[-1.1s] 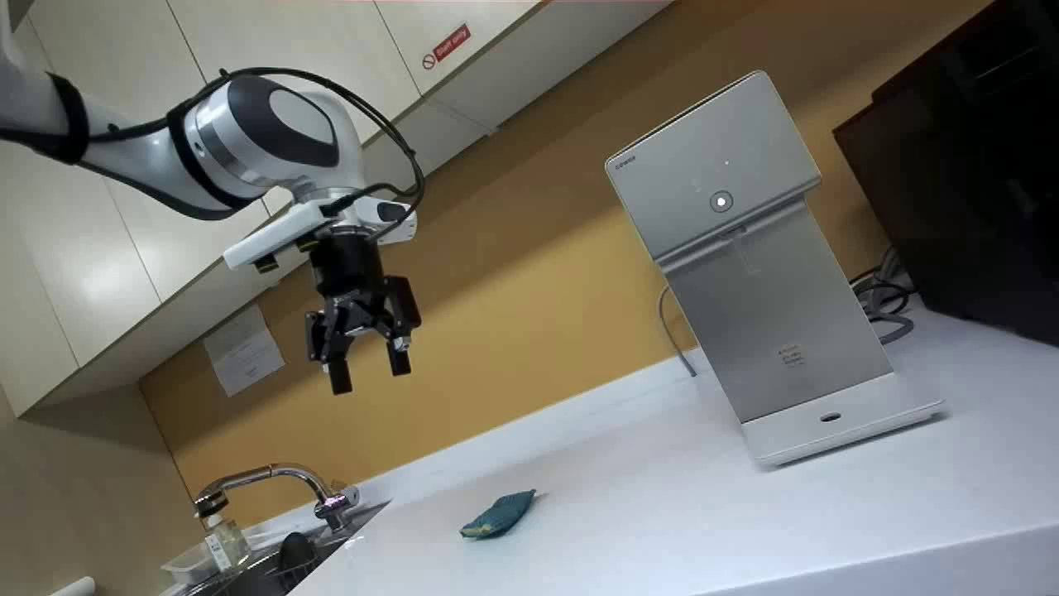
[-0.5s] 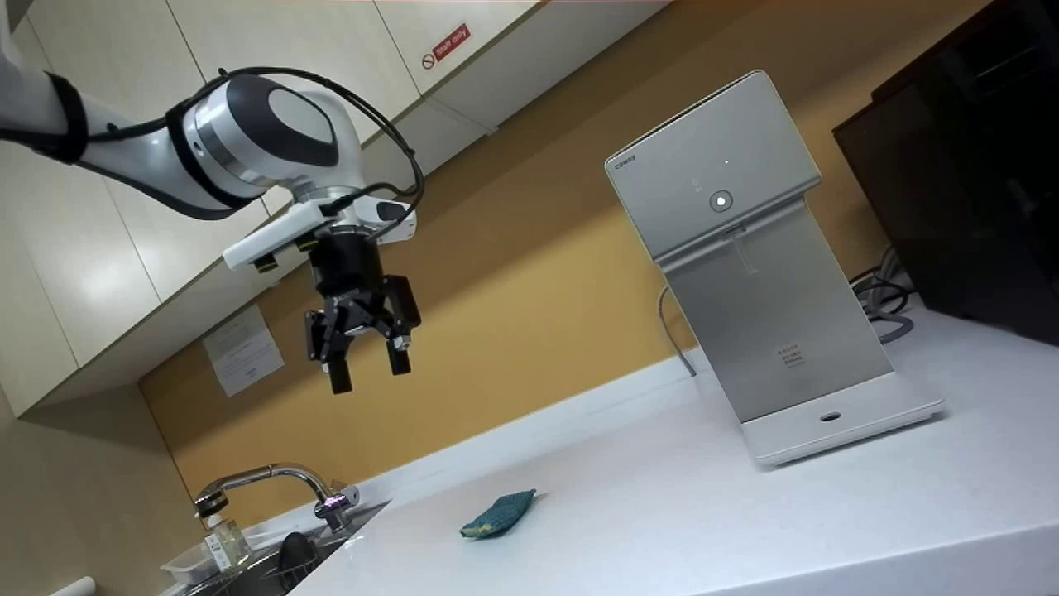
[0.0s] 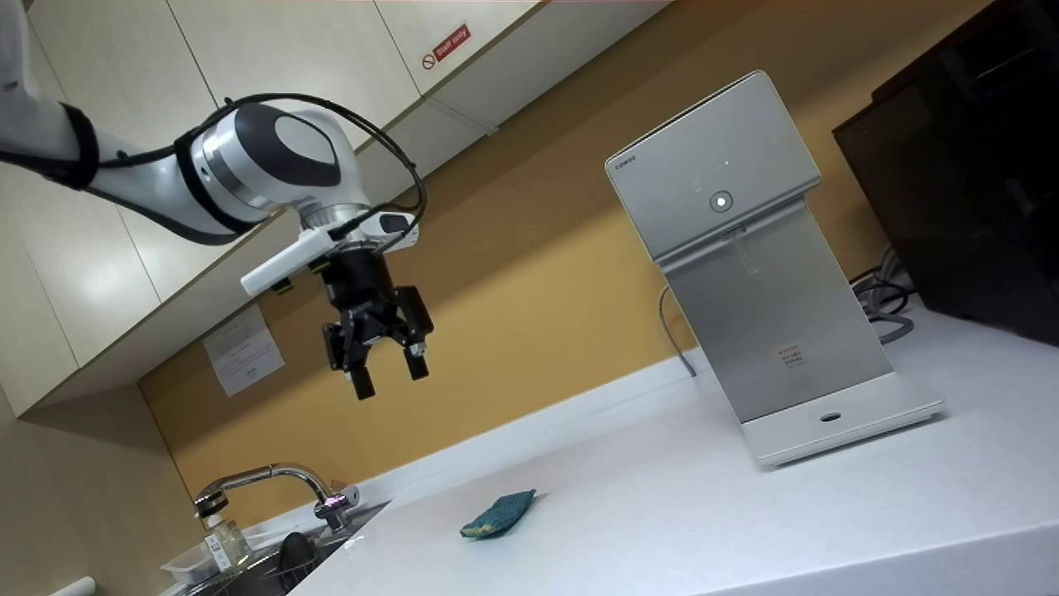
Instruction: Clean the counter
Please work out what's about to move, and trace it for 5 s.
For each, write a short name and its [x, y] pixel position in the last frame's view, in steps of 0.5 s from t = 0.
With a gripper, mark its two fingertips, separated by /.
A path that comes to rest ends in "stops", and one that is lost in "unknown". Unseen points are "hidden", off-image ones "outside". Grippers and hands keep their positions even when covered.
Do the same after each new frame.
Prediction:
green scouring sponge: [500, 515] [500, 515] [500, 515] [500, 515] [500, 515] [500, 515] [500, 515] [500, 516] [517, 519] [485, 559] [446, 576]
black robot gripper: [366, 397]/[420, 376] [403, 435]/[447, 415] [411, 450]/[453, 432] [429, 484]/[470, 469] [455, 485]/[495, 477] [473, 495]/[511, 488] [491, 510]/[509, 506] [500, 513]/[506, 511] [516, 516]/[524, 514] [485, 556]/[493, 553] [443, 572]/[451, 570]

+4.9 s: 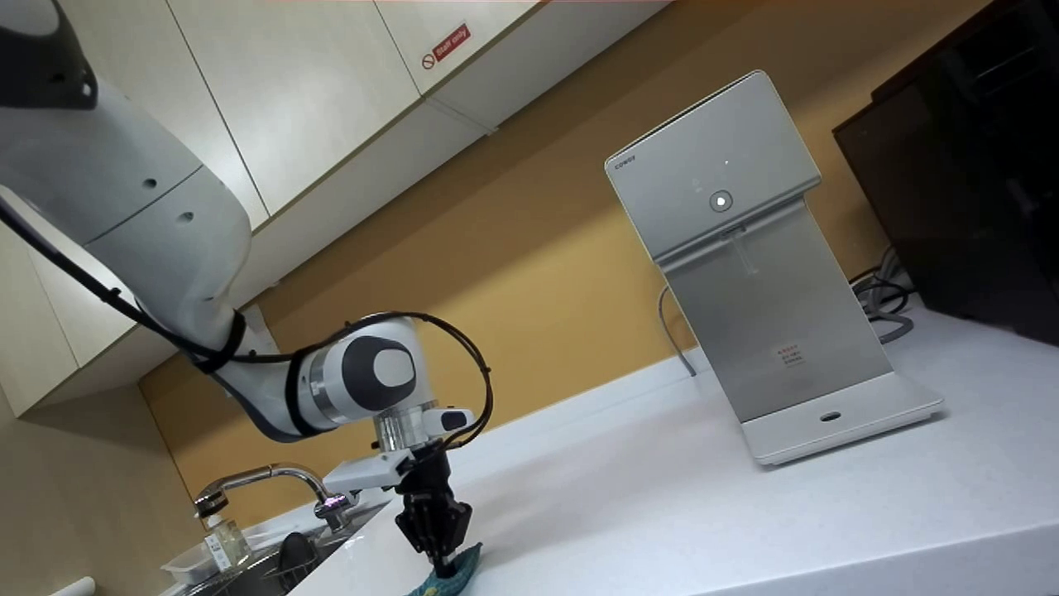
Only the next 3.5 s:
green scouring sponge: [445, 579] [448, 551] [506, 502] [559, 488] [515, 536] [458, 562] [480, 536] [515, 512]
black robot gripper: [442, 576]/[450, 574] [450, 545]/[458, 543] [505, 497]/[513, 495] [558, 485]/[566, 483] [515, 531]/[523, 528] [459, 555]/[467, 553] [480, 531]/[488, 529] [513, 508]/[521, 505]

